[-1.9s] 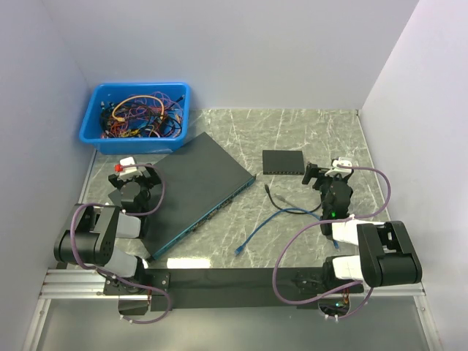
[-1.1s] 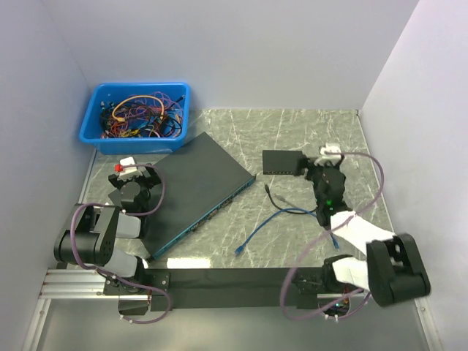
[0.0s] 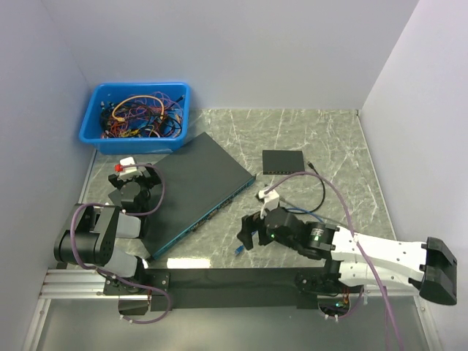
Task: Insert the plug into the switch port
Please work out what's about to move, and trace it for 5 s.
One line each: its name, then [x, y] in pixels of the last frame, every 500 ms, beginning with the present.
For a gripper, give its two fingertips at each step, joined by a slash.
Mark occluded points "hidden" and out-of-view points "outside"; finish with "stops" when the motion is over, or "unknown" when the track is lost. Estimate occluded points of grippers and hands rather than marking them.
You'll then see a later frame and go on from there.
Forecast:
robot's left gripper: [127, 172]/[150, 165] [125, 171]/[148, 164] [123, 142]/[147, 133] [157, 169]/[174, 163] [161, 185]/[180, 179] [157, 190]/[177, 183] stops
robot's right gripper: [238, 236]/[258, 225] [235, 244]/[255, 231] [237, 241]/[258, 228] [231, 248]/[251, 233] [229, 256]/[250, 240] [227, 261]/[246, 245] [228, 258]/[247, 241] [235, 257]/[254, 241] [236, 256]/[254, 240] [233, 236]/[252, 224] [226, 224]/[245, 213]

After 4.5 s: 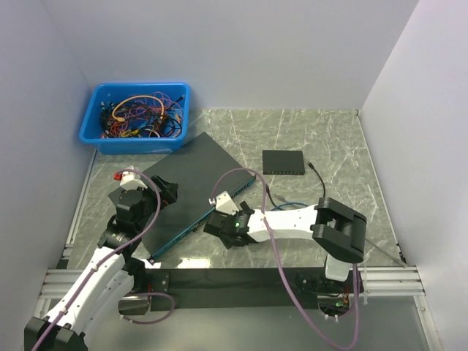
robot's right gripper: [233, 236]/[252, 224] [226, 224]/[245, 213] [233, 229]/[255, 217] [238, 236]/[258, 223] [226, 225]/[247, 214] [215, 220]/[235, 211] [226, 232]/[246, 221] [230, 233]/[251, 221] [258, 209]/[283, 207] [276, 203]/[300, 207] [278, 209]/[298, 212]

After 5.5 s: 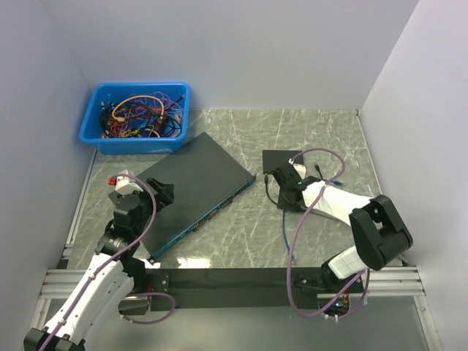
blue ethernet cable: [294, 208] [276, 215] [235, 234] [222, 241] [218, 242] [216, 245] [216, 240] [217, 233] [212, 239] [209, 247] [212, 241]
robot's left gripper: [151, 194]/[171, 185] [161, 187]/[180, 181] [187, 184]/[199, 180] [194, 193]/[198, 186] [204, 197]/[200, 183] [208, 203]/[204, 187] [199, 186]/[199, 186] [192, 184]/[192, 183] [193, 186]/[193, 186] [193, 189]/[193, 189] [192, 191]/[192, 191]
robot's right gripper: [285, 208]/[285, 208] [268, 204]/[268, 204] [227, 226]/[227, 226] [219, 243]/[219, 243] [215, 247]/[215, 247] [213, 251]/[213, 251] [213, 255]/[213, 255] [221, 257]/[227, 235] [189, 219]/[207, 200] [186, 208]/[200, 196] [186, 201]/[194, 195]

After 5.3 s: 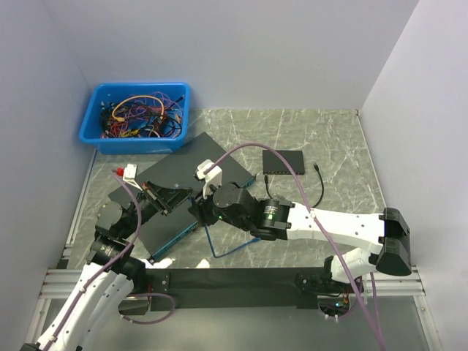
blue ethernet cable: [214, 235] [222, 229] [225, 221] [223, 211] [216, 203] [217, 200] [218, 203] [218, 207] stops
robot's left gripper: [191, 189]/[192, 189] [192, 190]/[194, 190] [165, 188]/[173, 195] [182, 197]/[190, 206] [186, 193]/[196, 196] [201, 206]/[214, 210] [213, 206]/[222, 208] [219, 207]/[219, 207] [218, 210]/[218, 210] [220, 212]/[220, 212] [221, 213]/[221, 213]
robot's right gripper: [189, 209]/[197, 202] [192, 202]/[192, 202] [215, 197]/[215, 197] [206, 192]/[206, 192] [201, 180]/[201, 180] [205, 179]/[205, 179] [206, 184]/[206, 184] [206, 187]/[208, 187] [210, 184]/[219, 181] [203, 178]/[214, 175] [207, 177]/[212, 176]

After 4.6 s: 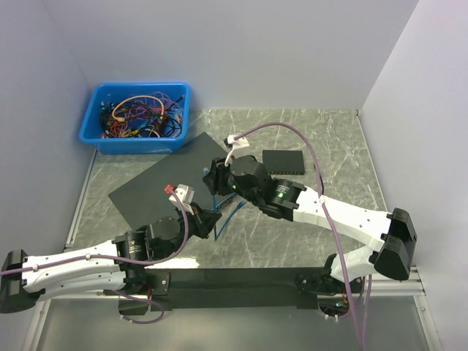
blue ethernet cable: [219, 209] [220, 210] [220, 210] [256, 203] [272, 217] [273, 233] [271, 232] [278, 236] [277, 234] [273, 242] [272, 244]
robot's left gripper: [220, 212]/[220, 212] [221, 213]/[221, 213] [220, 213]/[224, 214] [202, 203]/[218, 206] [188, 198]/[209, 199] [169, 172]/[191, 167] [161, 162]/[178, 154] [165, 159]/[180, 152] stops
robot's right gripper: [204, 179]/[214, 176] [208, 177]/[211, 176] [208, 177]/[211, 176] [263, 165]/[265, 164] [261, 175]/[264, 174] [243, 196]/[245, 196] [239, 196]/[241, 196] [243, 202]/[245, 202] [238, 196]/[240, 196] [238, 195]/[238, 195] [221, 205]/[229, 202]

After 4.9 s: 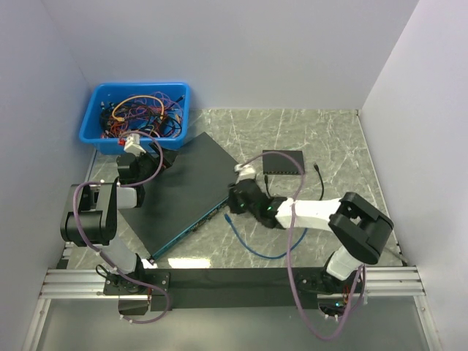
blue ethernet cable: [272, 244] [272, 244] [272, 244] [272, 243] [273, 237] [272, 232] [266, 231] [261, 231] [260, 230] [259, 228] [259, 224]
robot's left gripper: [165, 158]/[177, 151] [165, 158]/[177, 151] [165, 159]/[177, 151] [165, 159]/[178, 152] [167, 162]/[179, 156] [190, 158]/[196, 164] [214, 194]/[215, 196] [219, 191]/[219, 200] [223, 190]/[225, 198] [225, 192]/[226, 193] [230, 177]/[230, 177]
robot's right gripper: [228, 202]/[233, 201] [220, 209]/[231, 202] [225, 223]/[233, 215] [228, 222]/[231, 219] [232, 222]/[232, 222] [235, 202]/[235, 202] [230, 204]/[230, 204] [226, 206]/[226, 206] [226, 206]/[226, 206] [227, 205]/[227, 205] [229, 196]/[239, 188]

